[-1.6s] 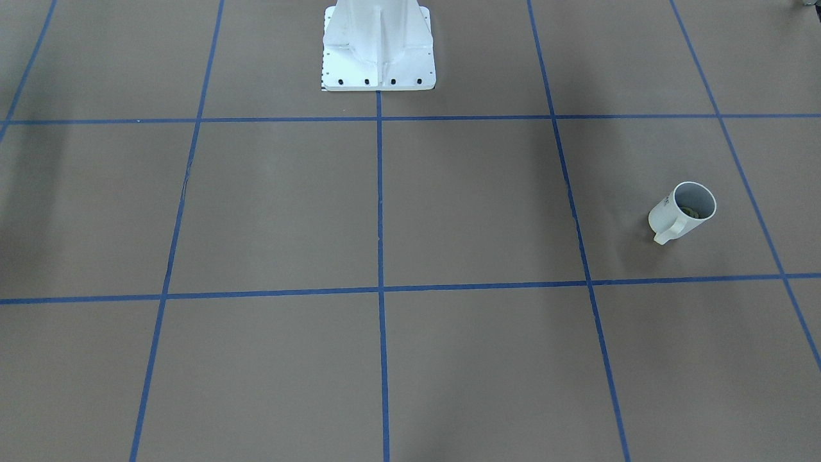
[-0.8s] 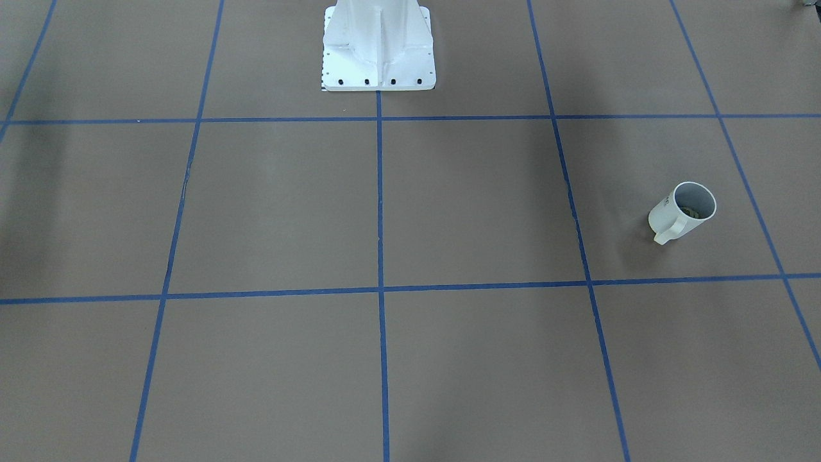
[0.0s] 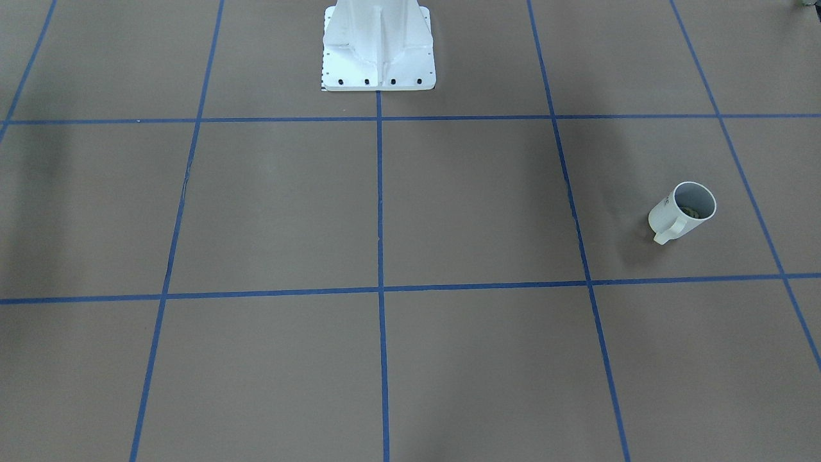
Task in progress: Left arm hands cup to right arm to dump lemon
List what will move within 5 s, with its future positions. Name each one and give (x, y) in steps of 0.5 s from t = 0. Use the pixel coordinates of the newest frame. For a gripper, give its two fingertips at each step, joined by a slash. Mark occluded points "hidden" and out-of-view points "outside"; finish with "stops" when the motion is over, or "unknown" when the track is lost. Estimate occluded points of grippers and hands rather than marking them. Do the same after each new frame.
white mug: (681, 212) (681, 212) (681, 212) (681, 212) (681, 212) (677, 212) (672, 212) (666, 213) (640, 226) (578, 241) (493, 249)
lemon slice: (688, 212) (688, 212) (688, 212) (688, 212) (688, 212) (684, 212) (680, 212) (675, 213) hidden hidden (488, 245)
robot's left gripper: outside outside outside/(771, 175) (769, 197)/(724, 191) (747, 204)/(702, 199) (739, 213)/(699, 208) (716, 215)/(711, 214) (704, 210)/(702, 209) (674, 221)/(673, 220) (628, 238)/(626, 238) (534, 238)/(532, 238)
robot's right gripper: outside outside outside (11, 202)/outside (13, 202)/outside (13, 202)/outside (13, 202)/outside (15, 204)/outside (46, 226)/outside (122, 252)/(62, 290) (247, 250)/(191, 284)

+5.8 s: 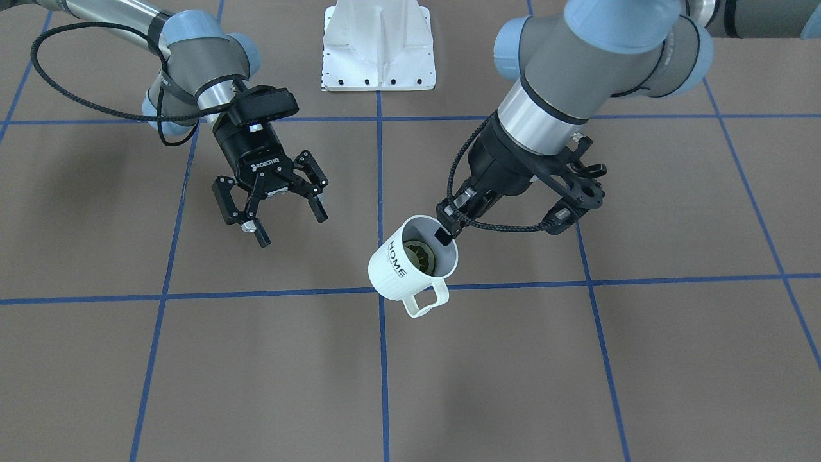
white mug: (413, 262) (392, 248) (371, 235) (356, 221) (349, 212) (344, 206) (341, 200) (337, 193) (335, 190) (336, 188) (325, 185)
lemon slice: (418, 257) (397, 244) (375, 231) (361, 217) (354, 209) (349, 203) (345, 197) (341, 191) (340, 189) (341, 186) (328, 185)
robot's left gripper: (444, 239)/(443, 240) (414, 224)/(413, 225) (397, 212)/(396, 213) (384, 199)/(382, 200) (380, 194)/(378, 195) (374, 188)/(372, 188) (370, 182)/(369, 182) (366, 177)/(364, 177) (364, 173)/(362, 174) (369, 169)/(354, 172) (399, 155)/(350, 160)
robot's right gripper: (322, 224)/(269, 247) (355, 204)/(305, 224) (362, 199)/(313, 219) (364, 197)/(315, 216) stops

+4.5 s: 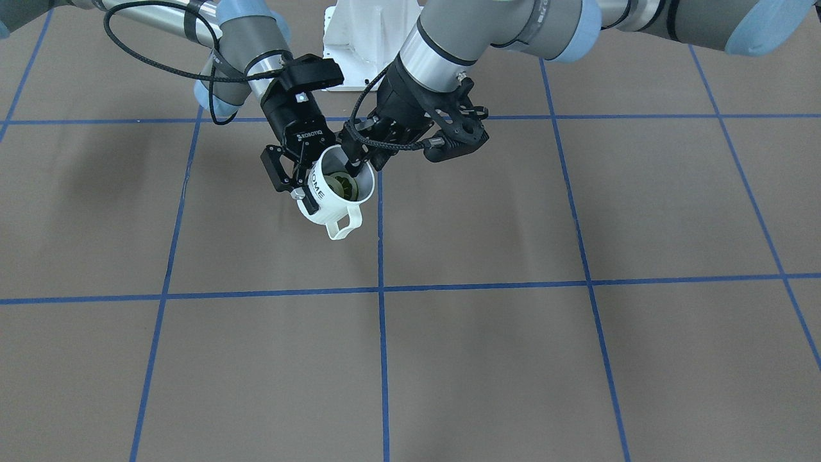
white mug: (336, 187) (324, 185) (295, 188) (224, 197) (140, 181) (55, 164) hidden hidden hidden hidden hidden
lemon slice: (341, 186) (328, 185) (297, 190) (239, 203) hidden hidden hidden hidden hidden hidden hidden
robot's left gripper: (370, 168)/(353, 172) (401, 155)/(351, 160) (500, 168)/(450, 171) (624, 191)/(568, 189) (750, 202)/(689, 193) (818, 195)/(755, 185) outside/(758, 183) (813, 191)/(751, 179) stops
robot's right gripper: (363, 197)/(319, 213) (361, 196)/(317, 212) (328, 196)/(277, 213) (263, 215)/(202, 230) (184, 204)/(120, 219) (93, 182)/(29, 198) (2, 147)/outside outside outside outside outside

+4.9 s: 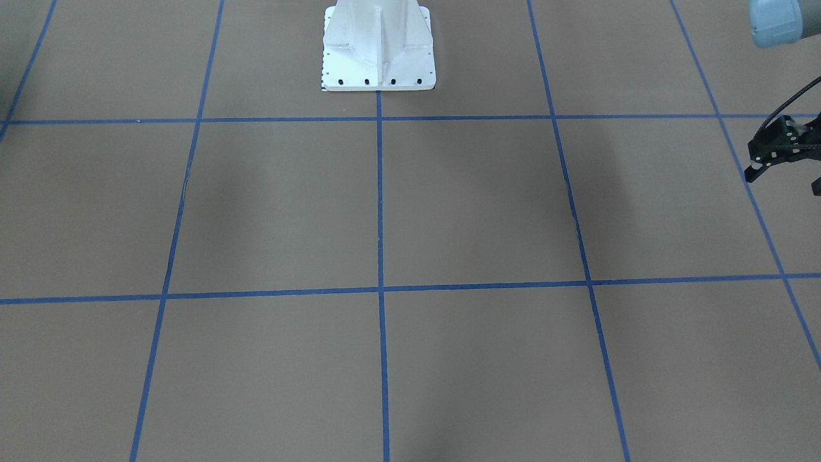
robot's left gripper: (811, 192)/(749, 179) (812, 192)/(750, 179) (812, 192)/(750, 179) (812, 192)/(750, 180) (811, 193)/(749, 180) (811, 194)/(749, 182) (811, 194)/(749, 182) (811, 193)/(750, 181) (807, 192)/(747, 180) (793, 192)/(734, 182) (722, 191)/(666, 184)
robot's right gripper: outside outside outside outside outside outside outside outside outside outside (1, 250)/outside

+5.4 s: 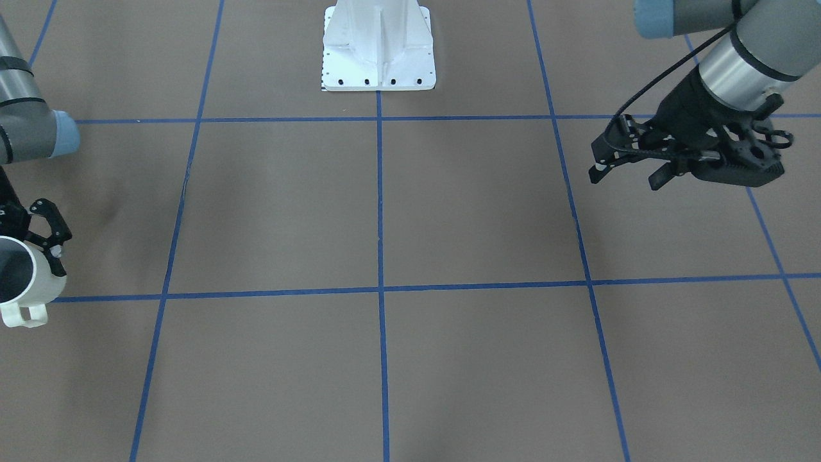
white mug: (23, 277) (116, 264) (202, 246) (271, 215) (307, 195) (323, 182) (334, 173) stops
robot's left gripper: (651, 186)/(595, 179) (567, 172)/(512, 168) (519, 159)/(465, 159) (474, 155)/(421, 157) (437, 152)/(385, 156) (413, 149)/(360, 155) (397, 157)/(346, 162) (385, 157)/(346, 161) (376, 158)/(352, 160) (374, 158)/(354, 159) (369, 159)/(361, 160)
robot's right gripper: (54, 277)/outside (160, 284)/(101, 308) (245, 254)/(190, 273) (315, 225)/(262, 236) (340, 200)/(289, 207) (353, 188)/(305, 192) (361, 185)/(313, 189) stops

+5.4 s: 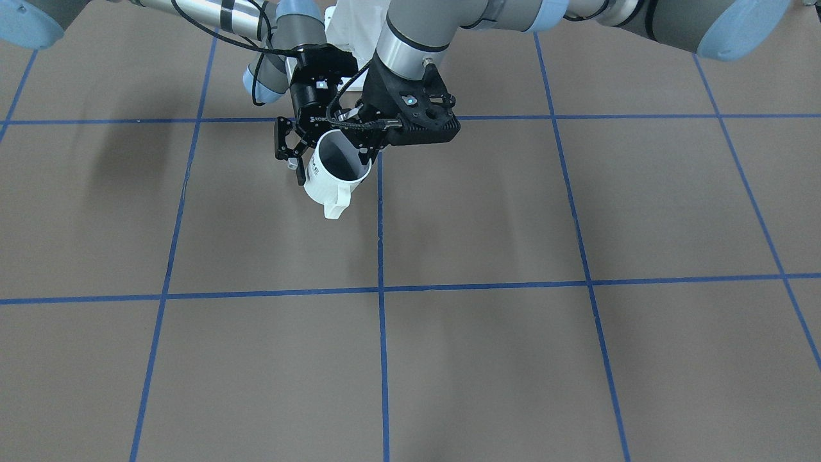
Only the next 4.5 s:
white mug: (337, 171) (339, 174) (343, 181) (353, 194) (366, 207) (386, 220) (406, 233) (441, 231) (481, 225) (520, 218)
robot's left gripper: (366, 160)/(365, 160) (367, 162)/(365, 163) (371, 168)/(369, 168) (379, 177)/(377, 177) (393, 194)/(391, 195) (414, 210)/(412, 211) (432, 220)/(430, 221) (460, 229)/(458, 230) (487, 226)/(485, 226) (548, 210)/(546, 210)
robot's right gripper: (361, 182)/(306, 184) (361, 179)/(307, 181) (364, 156)/(312, 157) (351, 121)/(299, 124) (342, 107)/(286, 115) (319, 117)/(259, 125) (291, 150)/(223, 152) (261, 180)/(186, 172) (256, 196)/(179, 182) (256, 214)/(182, 194)

